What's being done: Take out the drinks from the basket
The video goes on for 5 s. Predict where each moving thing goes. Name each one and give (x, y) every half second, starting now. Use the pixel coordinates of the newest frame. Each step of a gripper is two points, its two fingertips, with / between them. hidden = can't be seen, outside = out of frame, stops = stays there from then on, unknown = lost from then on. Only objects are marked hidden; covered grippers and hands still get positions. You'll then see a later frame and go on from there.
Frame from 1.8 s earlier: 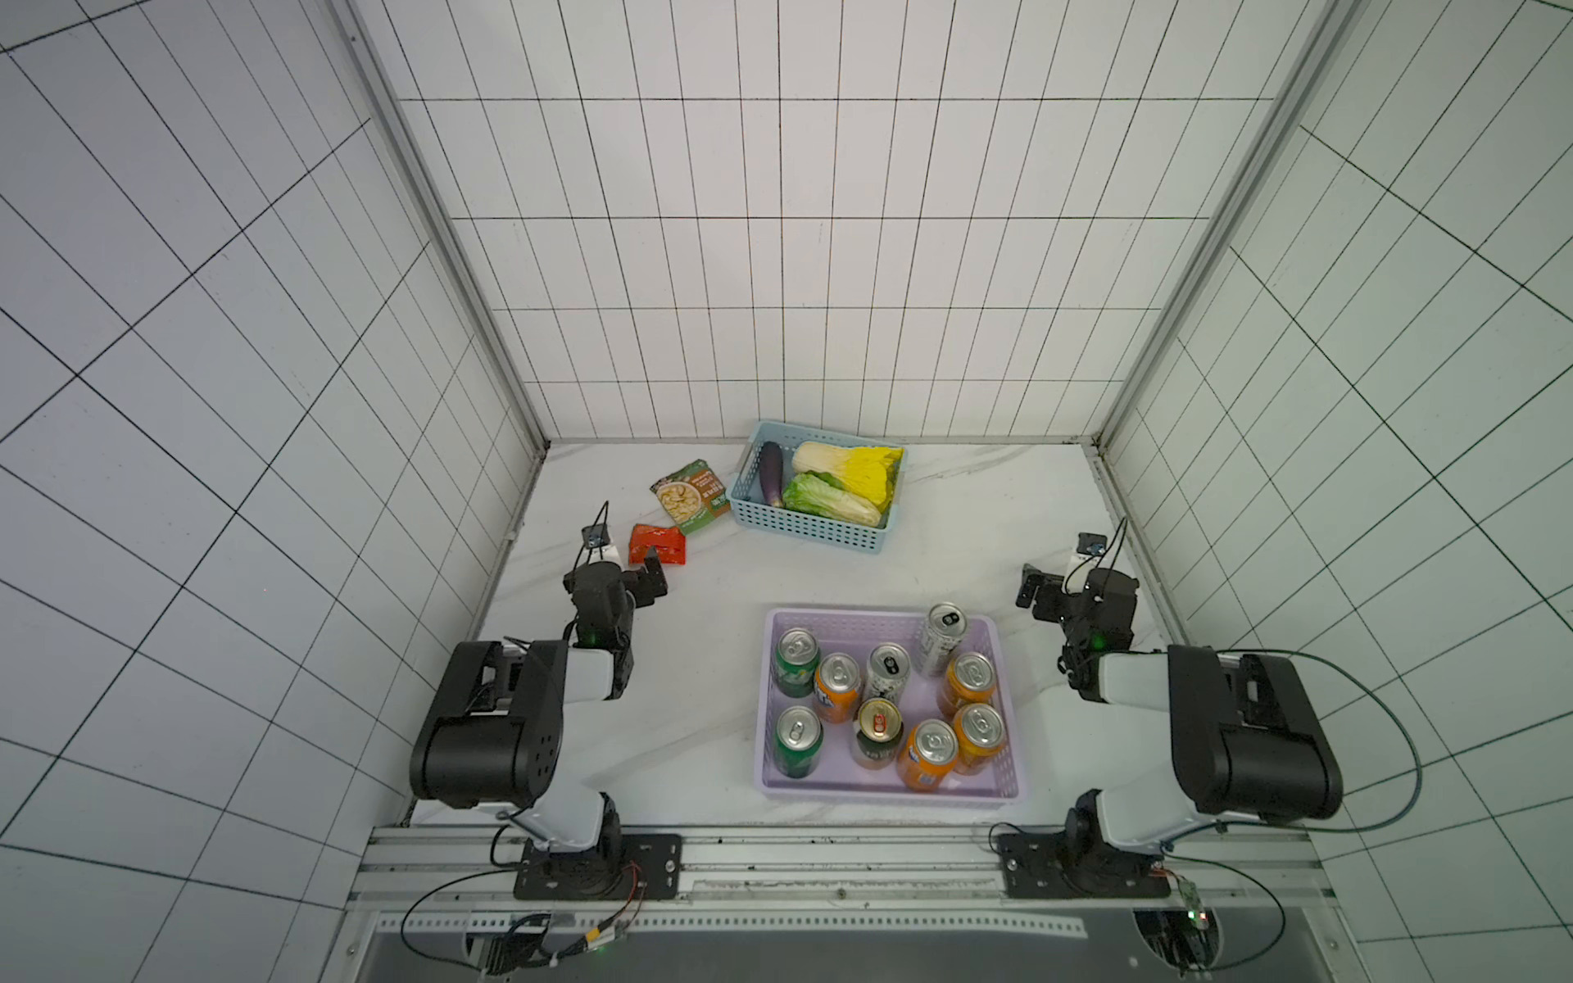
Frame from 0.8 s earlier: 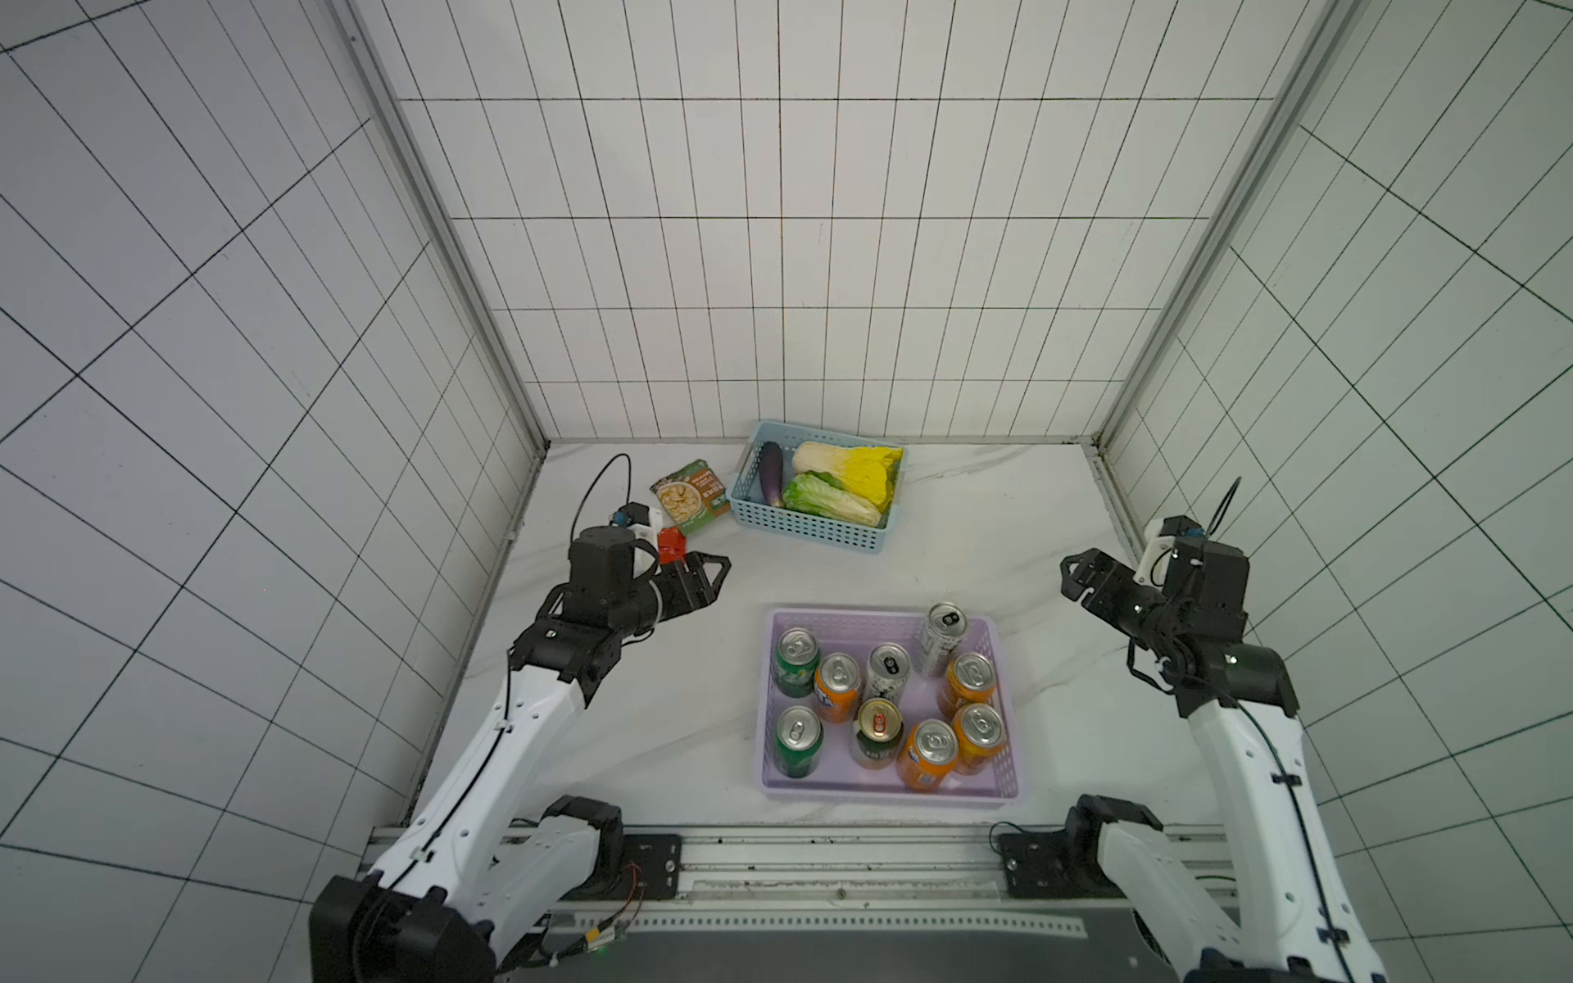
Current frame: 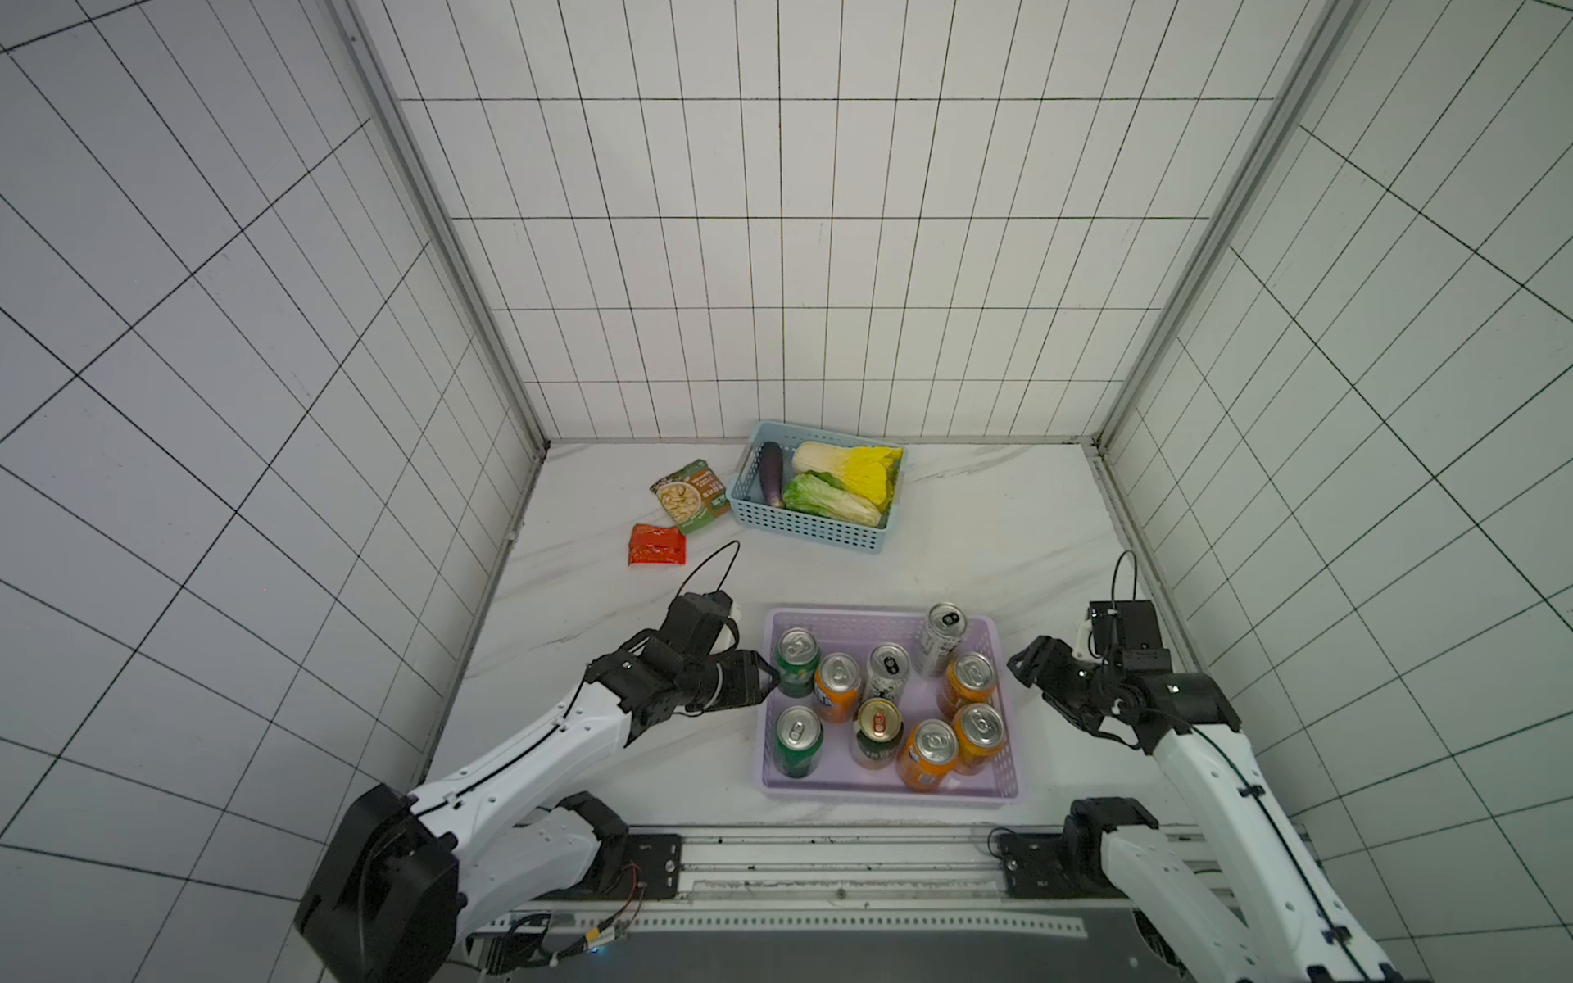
purple plastic basket: (885, 703) (885, 703) (885, 703) (881, 699) (864, 670) (850, 636) (843, 607) (848, 592) stops
green soda can: (796, 661) (796, 661) (796, 661) (792, 655) (780, 627) (770, 595) (767, 568) (769, 553) stops
green soda can: (796, 740) (796, 740) (796, 740) (792, 734) (779, 700) (767, 662) (764, 632) (769, 614) stops
orange soda can: (836, 686) (836, 686) (836, 686) (832, 680) (818, 650) (806, 616) (801, 587) (804, 573) stops
silver drink can: (887, 676) (887, 676) (887, 676) (881, 670) (864, 639) (850, 604) (843, 575) (845, 560) stops
tall silver drink can: (939, 639) (939, 639) (939, 639) (935, 635) (917, 606) (901, 572) (892, 546) (892, 531) stops
dark green and gold can: (877, 732) (877, 732) (877, 732) (872, 726) (855, 694) (840, 656) (836, 624) (838, 607) stops
orange soda can: (927, 754) (927, 754) (927, 754) (921, 751) (902, 714) (887, 672) (880, 639) (882, 619) stops
orange soda can: (976, 737) (976, 737) (976, 737) (972, 733) (951, 699) (931, 659) (924, 627) (922, 609) stops
orange soda can: (966, 683) (966, 683) (962, 683) (957, 679) (939, 649) (922, 613) (912, 582) (912, 568) stops
robot's left gripper: (747, 685)/(775, 680) (759, 689)/(780, 685) (766, 687)/(779, 685) (769, 681)/(776, 680) (751, 655)/(757, 654) (746, 615)/(752, 613) (744, 590)/(749, 589) (744, 576)/(755, 573) (710, 564)/(737, 555) (728, 531)/(775, 529) (743, 523)/(795, 530)
robot's right gripper: (1008, 663)/(1041, 690) (995, 681)/(1026, 705) (989, 691)/(1013, 709) (985, 691)/(997, 699) (964, 662)/(974, 668) (945, 616)/(954, 621) (937, 590)/(945, 594) (936, 569)/(946, 575) (955, 563)/(979, 578) (997, 555)/(1049, 581) (1010, 574)/(1069, 601)

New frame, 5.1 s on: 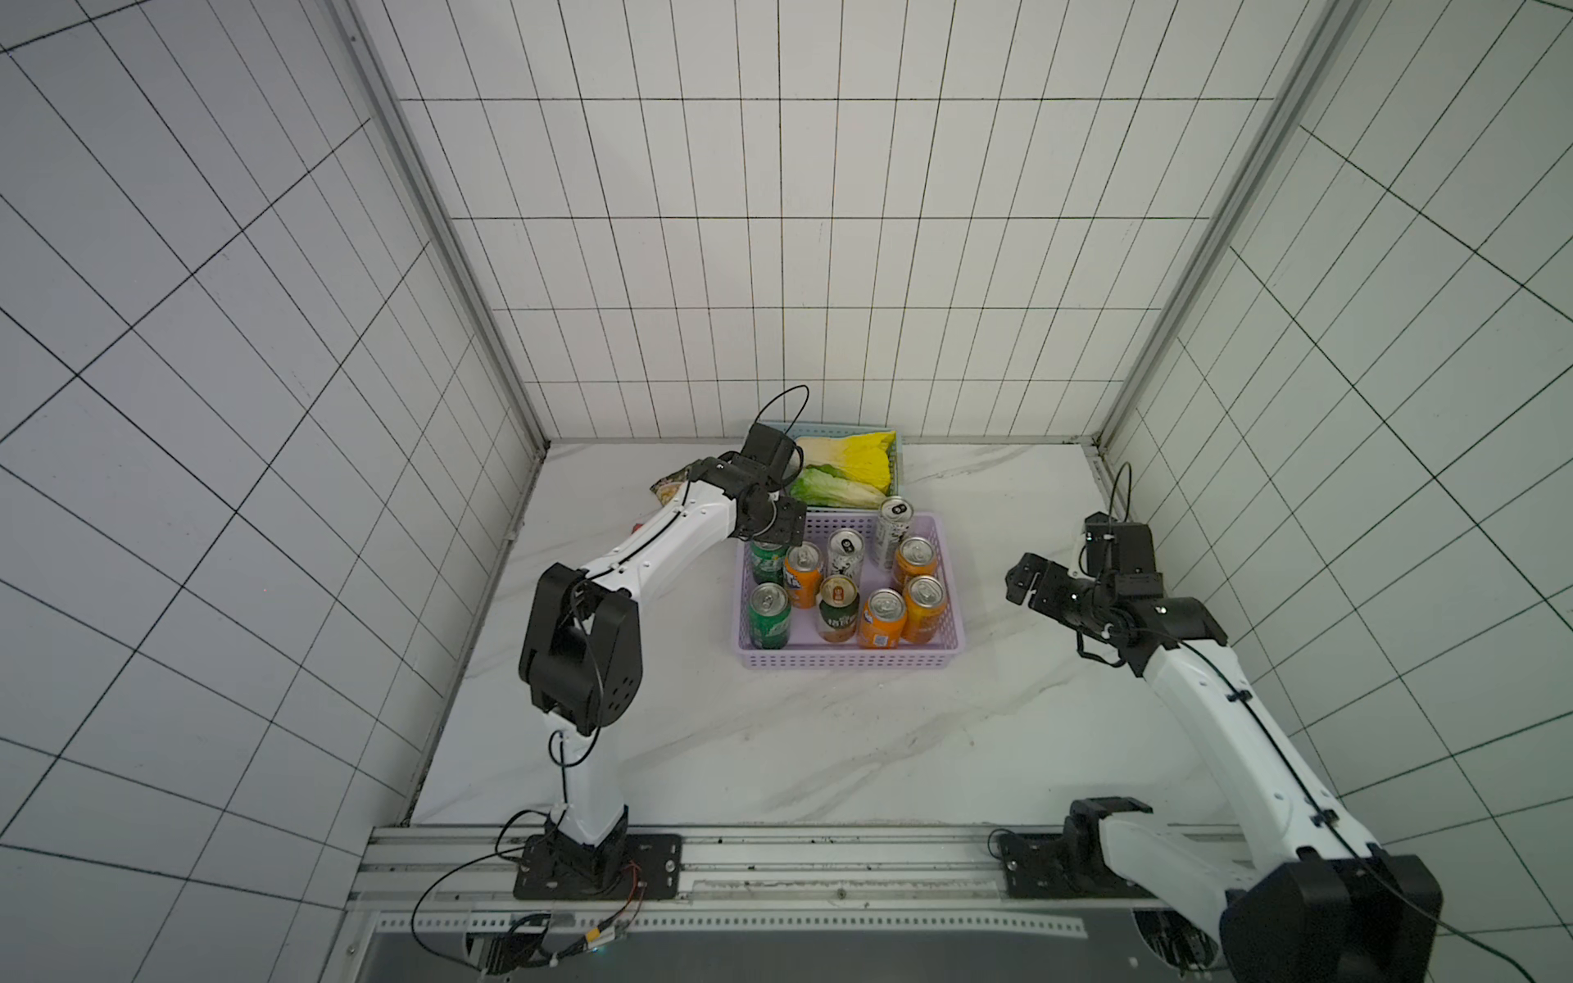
green soda can: (769, 553) (767, 554) (765, 555) (764, 555) (764, 555) (766, 553) (769, 546) (760, 537) (728, 554) (707, 622) (701, 663)
robot's left gripper: (745, 524)/(796, 531) (753, 525)/(796, 533) (748, 529)/(791, 538) (746, 543)/(789, 553) (753, 544)/(789, 553) (753, 543)/(788, 553) (752, 529)/(788, 539) (740, 513)/(780, 523) (695, 536)/(738, 546) (662, 617)/(706, 623) (676, 647)/(718, 650)

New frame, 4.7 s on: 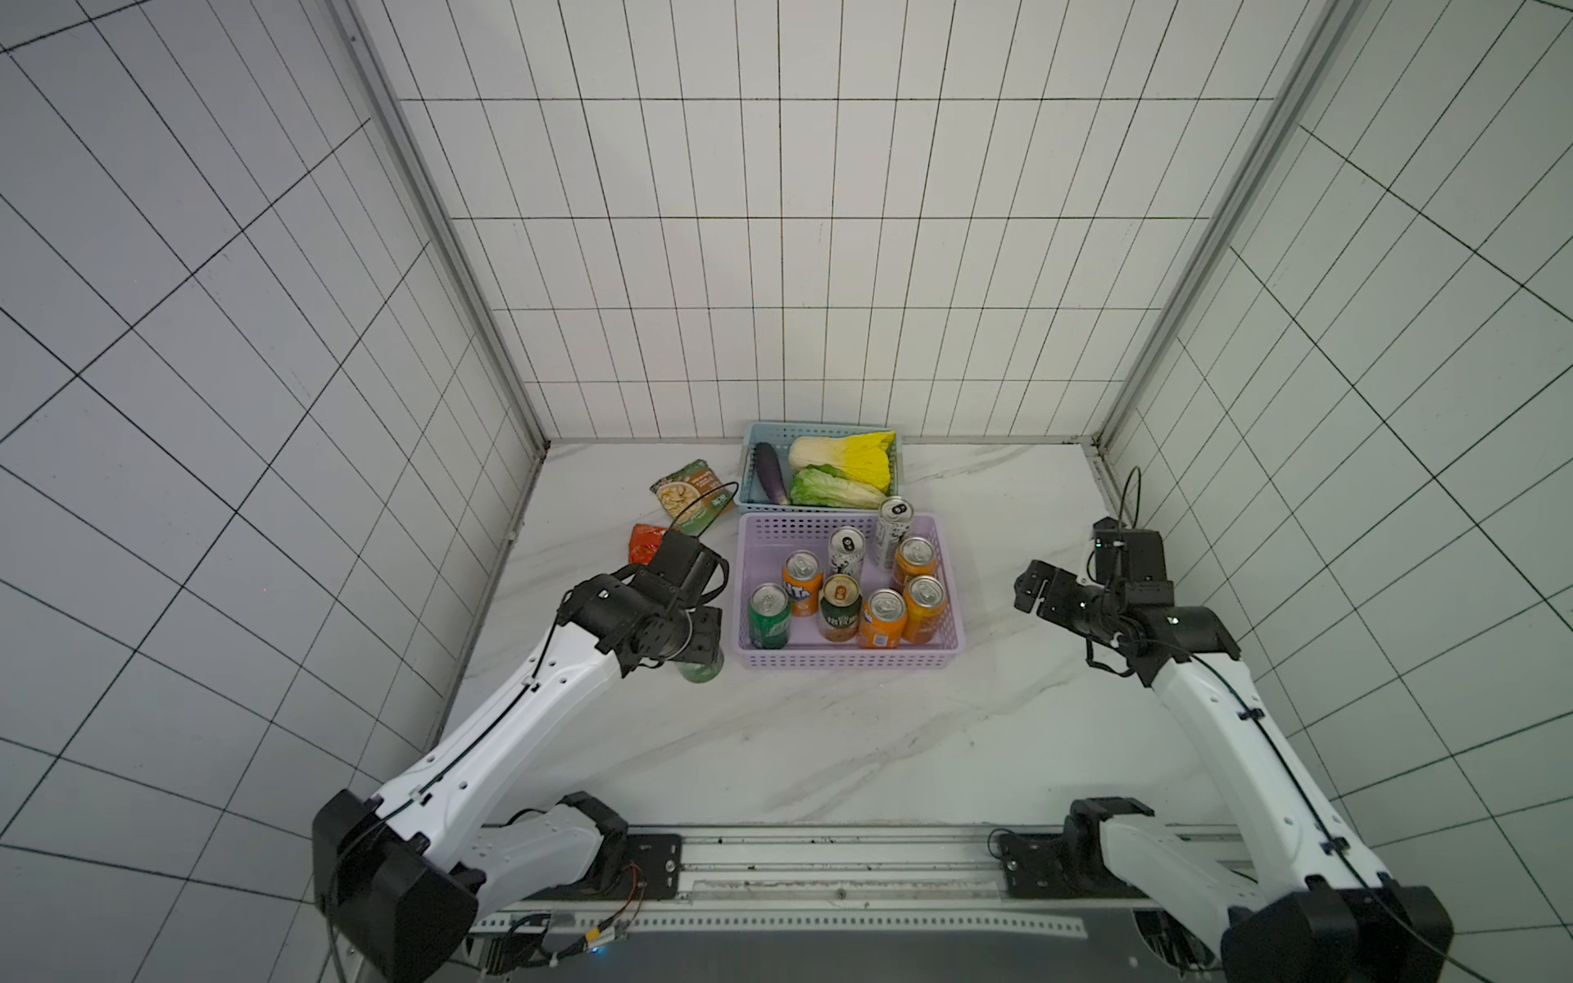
green soda can: (698, 649) (703, 672) stops
robot's left gripper: (667, 631)/(710, 636) (676, 655)/(718, 657) (677, 666)/(718, 667) (676, 663)/(727, 664) (693, 611)/(752, 619) (731, 581)/(785, 597) (746, 597)/(794, 615) (751, 606)/(790, 621) (752, 609)/(788, 623) (749, 598)/(787, 613) (751, 618)/(792, 636)

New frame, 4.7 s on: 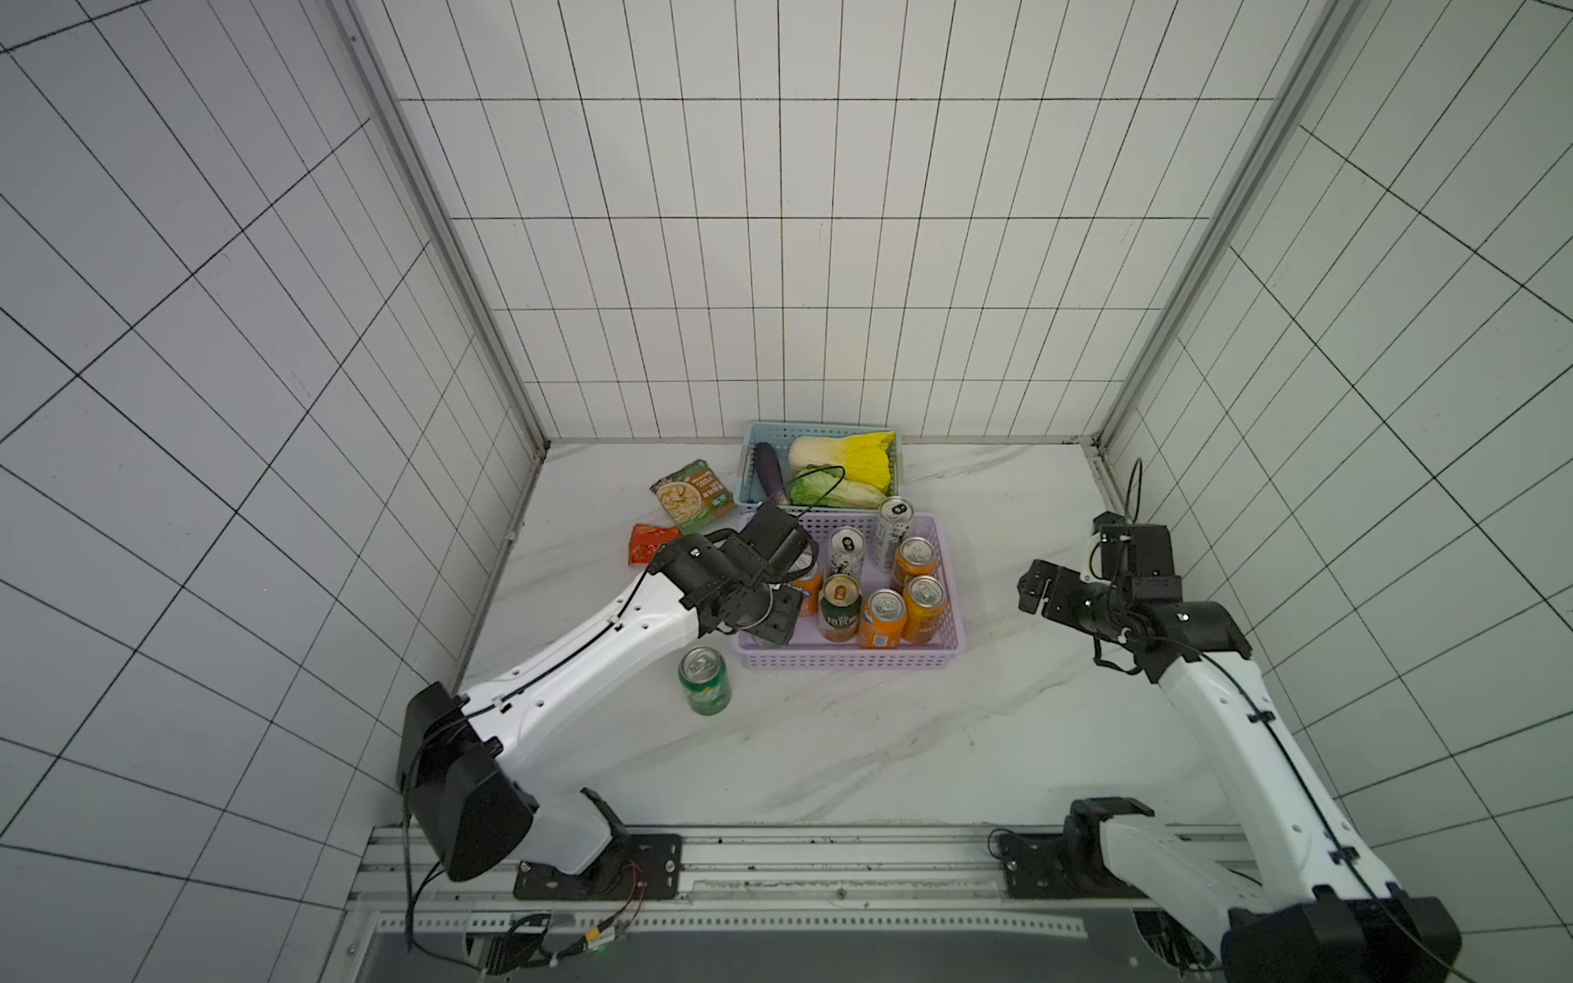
green soda can: (762, 612) (762, 647) (762, 671) (765, 684) stops
robot's left gripper: (748, 601)/(787, 617) (747, 633)/(789, 650) (733, 662)/(775, 676) (740, 675)/(780, 688) (746, 679)/(785, 691) (744, 674)/(788, 686) (740, 659)/(794, 674) (733, 615)/(793, 633) (745, 568)/(798, 582) (767, 559)/(816, 574) (776, 564)/(821, 578)

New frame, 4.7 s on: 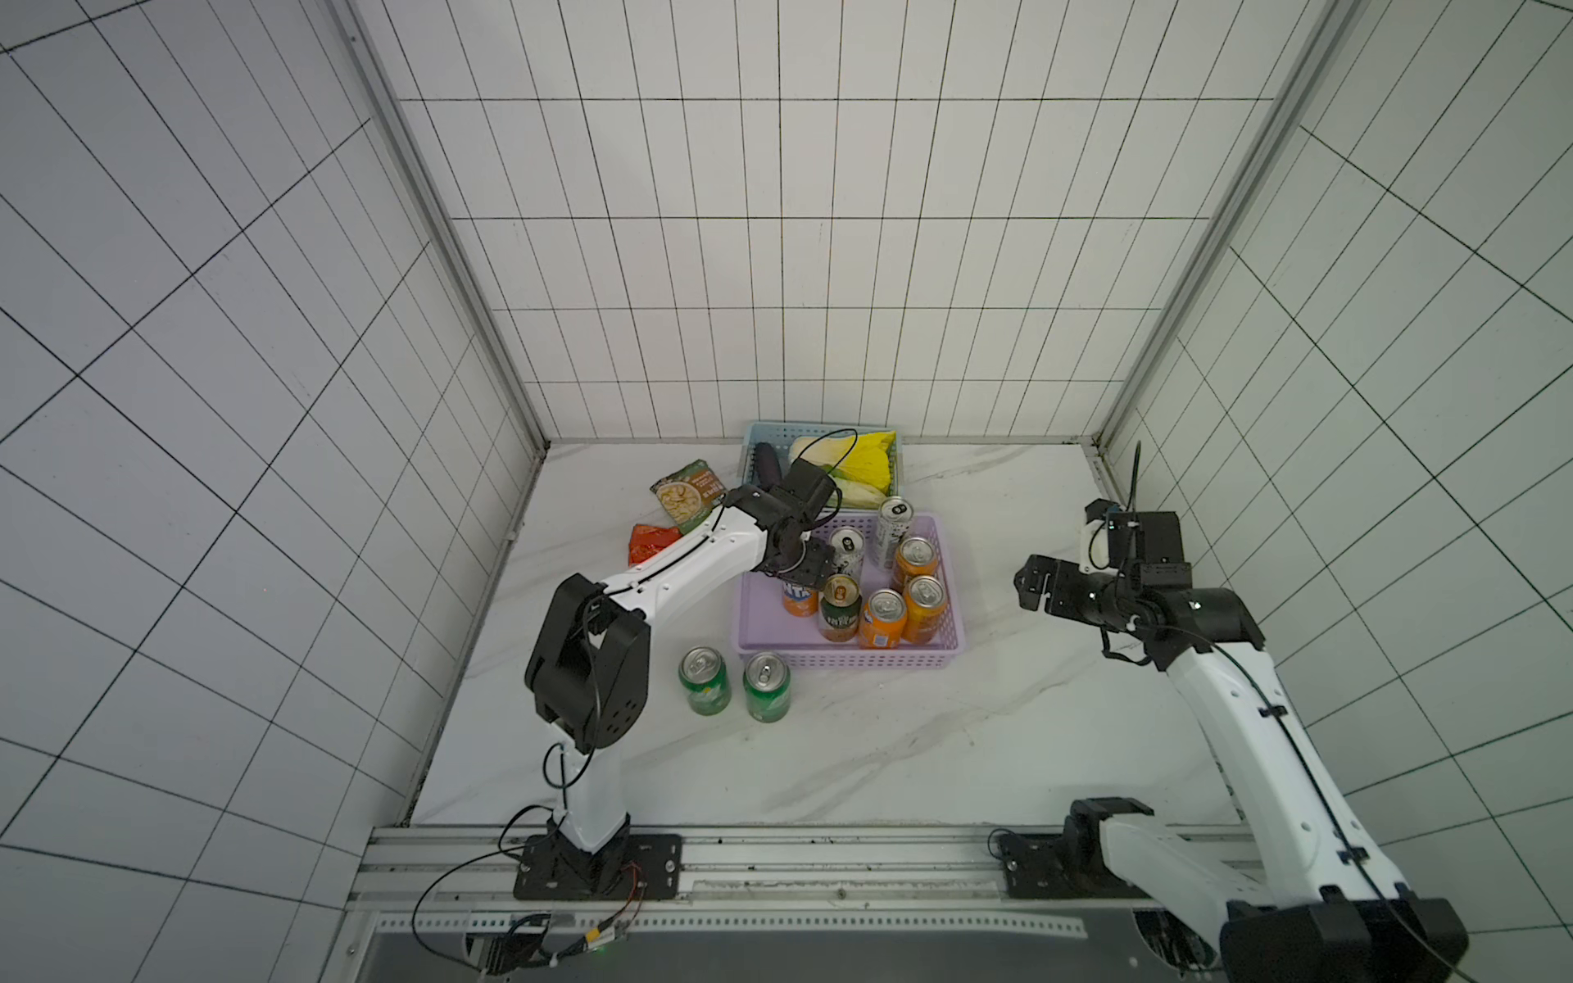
orange soda can: (801, 582) (796, 584) (791, 586) (788, 587) (799, 591) (831, 646) (836, 674) stops
robot's left gripper: (772, 561)/(819, 575) (777, 565)/(822, 579) (783, 566)/(820, 578) (766, 564)/(803, 577) (776, 567)/(816, 584) (814, 619)/(855, 645) (818, 647)/(857, 672) (821, 659)/(858, 682) (822, 663)/(860, 686) (818, 656)/(864, 682) (812, 641)/(874, 670)

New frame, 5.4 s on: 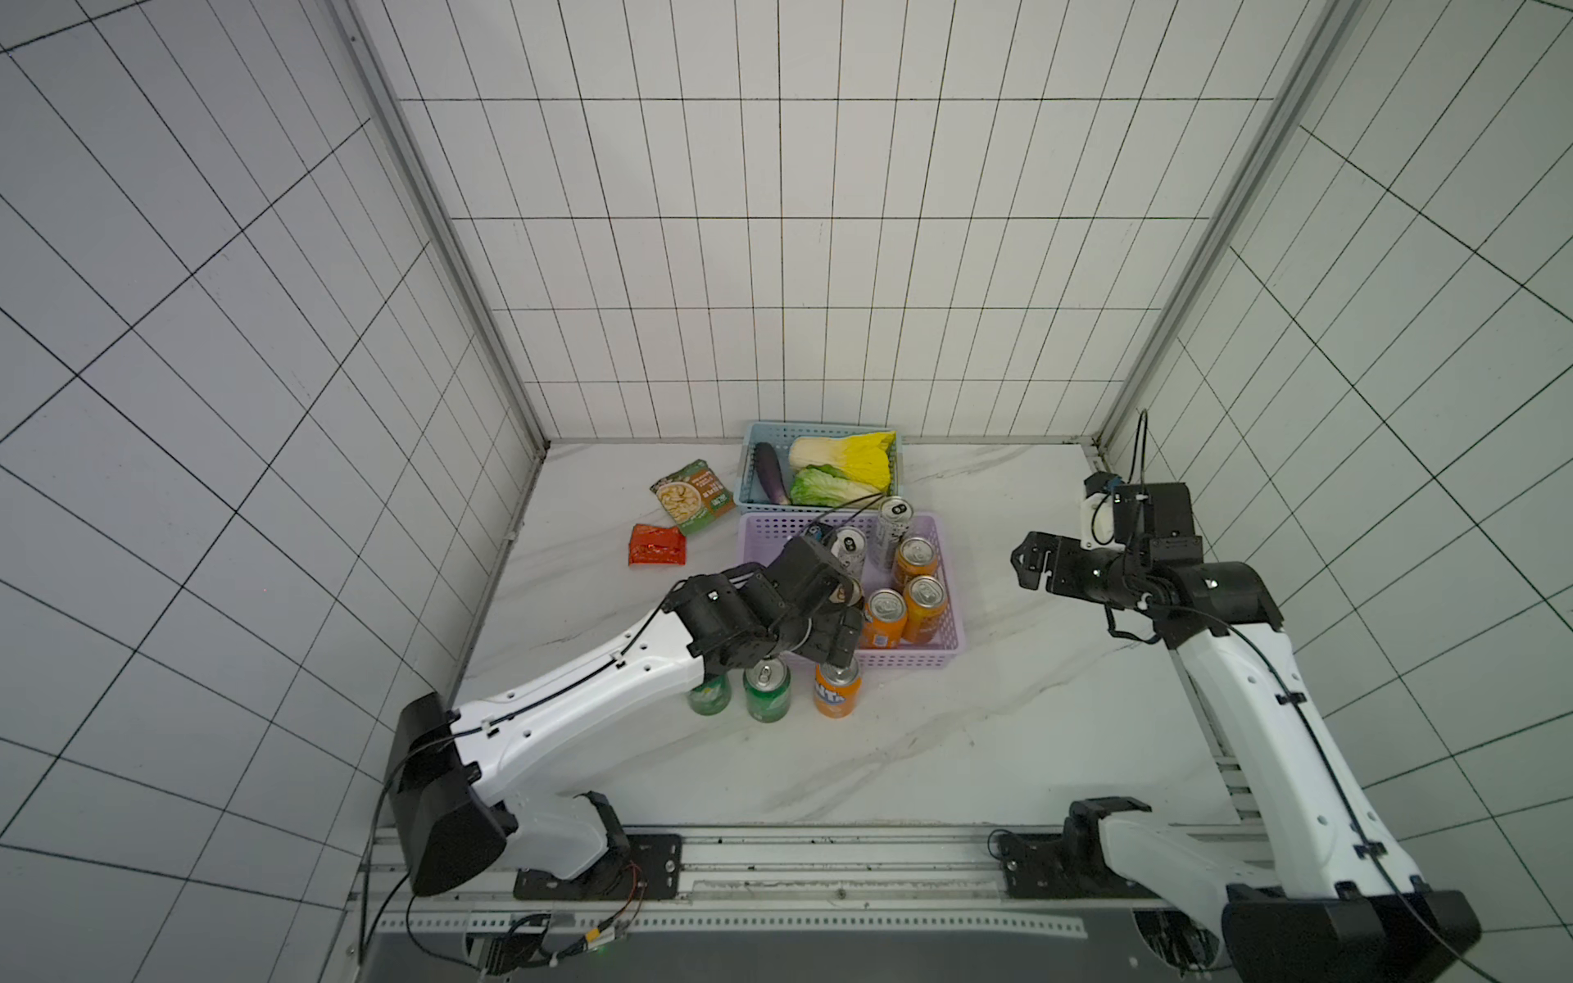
silver drink can: (845, 558) (845, 558) (845, 558) (845, 558) (845, 558) (845, 558) (845, 558) (848, 560) (855, 560) (869, 557) (888, 585)
robot's left gripper: (789, 605)/(853, 629) (682, 529)/(746, 530) (622, 551)/(682, 539) stops
robot's right gripper: (1012, 557)/(1078, 571) (933, 532)/(996, 530) (850, 536)/(908, 522) (825, 543)/(879, 528) (824, 540)/(877, 526) (822, 530)/(874, 518) (819, 551)/(865, 539) (826, 559)/(863, 549) (834, 556)/(867, 546) (855, 531)/(891, 521) (881, 551)/(920, 538)

